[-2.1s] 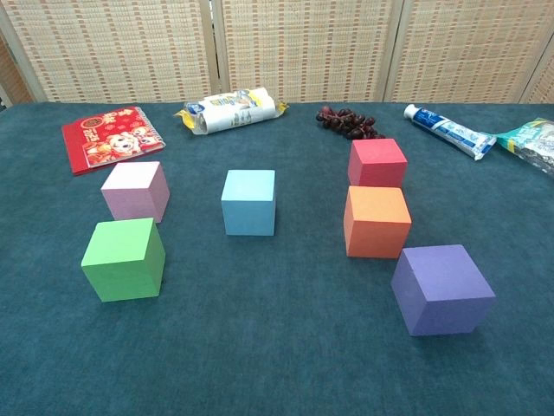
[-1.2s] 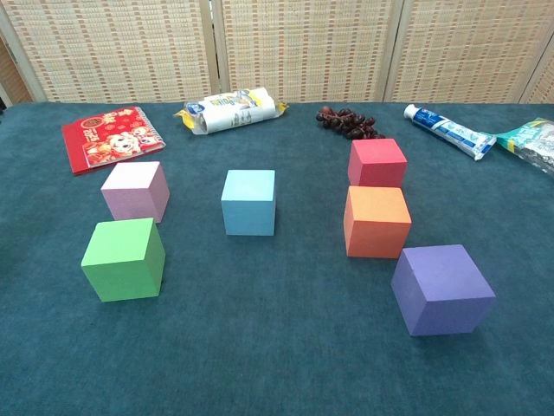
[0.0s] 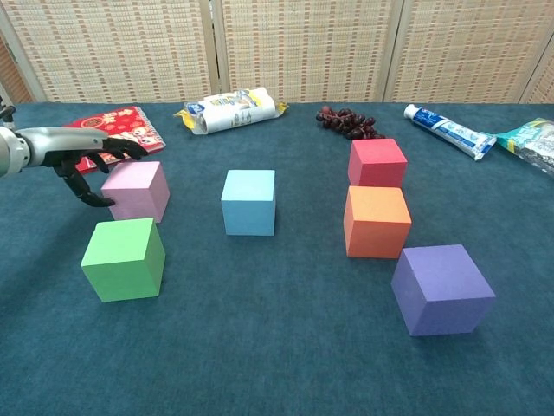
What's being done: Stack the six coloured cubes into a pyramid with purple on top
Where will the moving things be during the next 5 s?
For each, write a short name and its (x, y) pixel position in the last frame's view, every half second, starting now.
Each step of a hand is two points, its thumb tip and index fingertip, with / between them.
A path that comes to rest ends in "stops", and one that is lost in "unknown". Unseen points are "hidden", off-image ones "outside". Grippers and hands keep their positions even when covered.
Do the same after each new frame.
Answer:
pink cube: (136, 192) (163, 194) (194, 201) (199, 199) (204, 200) stops
left robot hand: (114, 203)/(147, 154) (147, 204)/(173, 163) (179, 212)/(206, 169) (185, 209)/(212, 167) (190, 211)/(216, 168) (191, 211)/(217, 169) (193, 212)/(219, 170) (192, 216)/(221, 170) (190, 221)/(222, 169) (183, 205)/(221, 149) (134, 153)/(172, 98)

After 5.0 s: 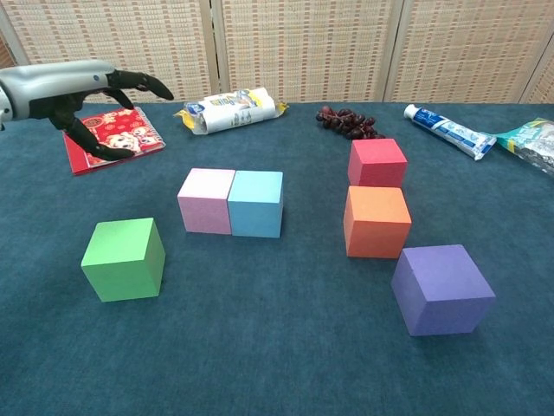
orange cube: (377, 222) (377, 222) (377, 222) (372, 220) (346, 209) (319, 204) (312, 205) (309, 205) (306, 204) (304, 204) (301, 204)
red cube: (377, 168) (377, 168) (377, 168) (376, 168) (374, 168) (365, 168) stops
left robot hand: (134, 153)/(172, 98) (111, 159)/(153, 103) (102, 163)/(145, 108) (94, 162)/(137, 105) (93, 161)/(137, 103) (88, 165)/(132, 105) (90, 166)/(134, 106) (90, 168)/(133, 108) stops
right robot hand: outside (481, 219)/(433, 144) (412, 231)/(382, 178) (392, 233)/(373, 186) (363, 221)/(350, 176) (334, 213)/(319, 172) (327, 215)/(313, 173) (323, 216)/(310, 173) (319, 216)/(306, 172) (316, 216)/(303, 172) (313, 218)/(289, 156)

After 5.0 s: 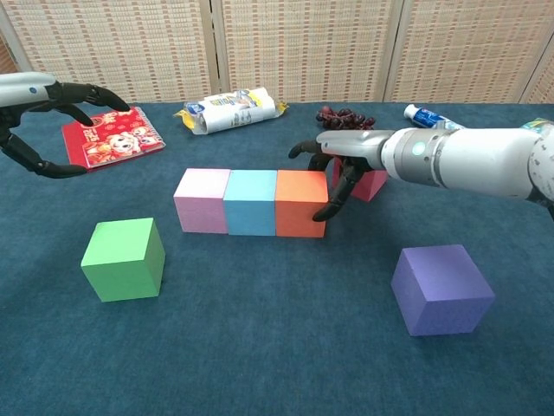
green cube: (125, 259) (125, 259) (125, 259) (125, 259) (125, 259) (125, 259) (125, 259) (125, 259) (126, 259) (128, 248) (146, 198)
left robot hand: (87, 170)/(129, 109) (87, 168)/(130, 107) (85, 167)/(129, 104) (81, 168)/(124, 105) (73, 170)/(114, 106) (63, 173)/(106, 109) (49, 218)/(100, 159) (72, 264)/(127, 180) (89, 274)/(133, 201) (103, 267)/(137, 209) (120, 214)/(152, 156)
right robot hand: (313, 218)/(289, 156) (319, 218)/(289, 151) (341, 198)/(303, 127) (353, 184)/(317, 115) (327, 195)/(297, 128) (325, 197)/(294, 130) (451, 133)/(404, 47) (527, 10)/(493, 0) outside outside outside

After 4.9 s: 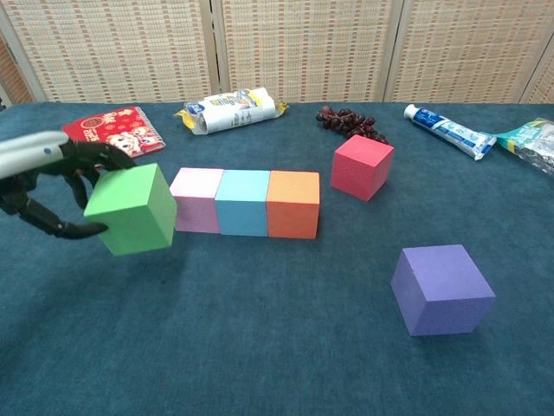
green cube: (132, 209) (201, 153) (211, 151) (211, 154) (209, 157) (209, 158) (211, 162) stops
left robot hand: (107, 227)/(137, 167) (171, 161)/(212, 110) (186, 159)/(222, 114) (189, 160)/(222, 119) (187, 164)/(219, 122) (189, 164)/(219, 123) (192, 169)/(222, 127) (192, 169)/(222, 127) (189, 169)/(222, 123) (184, 171)/(223, 112) (135, 146)/(171, 87)

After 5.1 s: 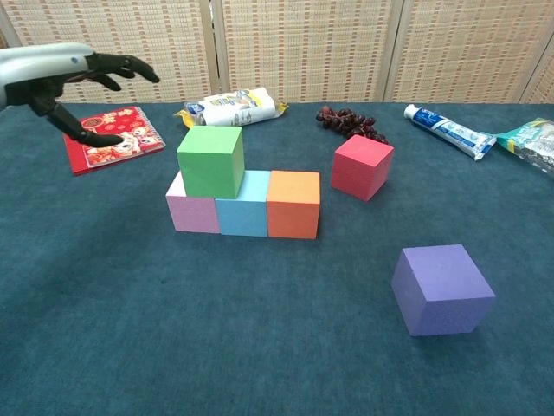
red cube: (362, 167) (362, 167) (362, 167) (362, 167) (366, 154) (369, 129) (340, 137) (299, 148) (283, 158) (272, 159) (268, 161)
left robot hand: (123, 140)/(158, 81) (66, 155)/(103, 99) (37, 154)/(74, 94) (20, 149)/(55, 89) (11, 152)/(46, 90) (1, 153)/(33, 90) (0, 152)/(18, 87) (0, 157)/(11, 93) (0, 159)/(8, 93) stops
right robot hand: outside (466, 165)/(449, 91) (374, 173)/(376, 114) (349, 172)/(358, 123) (357, 163)/(364, 121) (367, 136)/(362, 94) (342, 147)/(314, 96) (298, 161)/(278, 110) (281, 172)/(266, 121) (269, 172)/(257, 122) (265, 174)/(253, 125)

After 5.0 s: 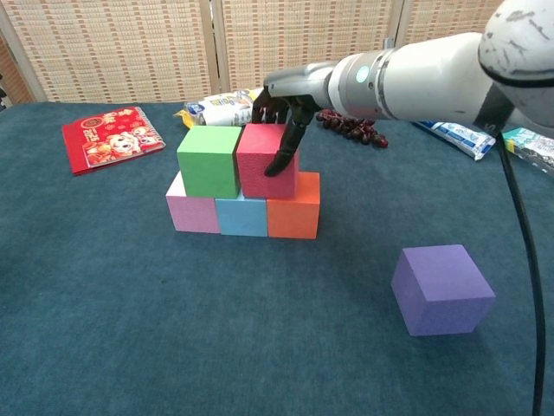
left robot hand: (0, 159)/(6, 95) (0, 159)/(5, 94) outside outside (0, 159)/(4, 95) (0, 159)/(6, 96) (0, 160)/(8, 97) (0, 161)/(10, 98) (0, 161)/(15, 97) (0, 163)/(27, 99) (0, 166)/(29, 103)
right robot hand: (265, 174)/(253, 125) (260, 175)/(248, 127) (257, 176)/(245, 126) (260, 176)/(244, 122) (264, 177)/(241, 117) (274, 178)/(252, 118) (272, 179)/(249, 122) (275, 182)/(253, 126) (295, 166)/(270, 104) (378, 154)/(336, 79) (511, 225)/(428, 124)

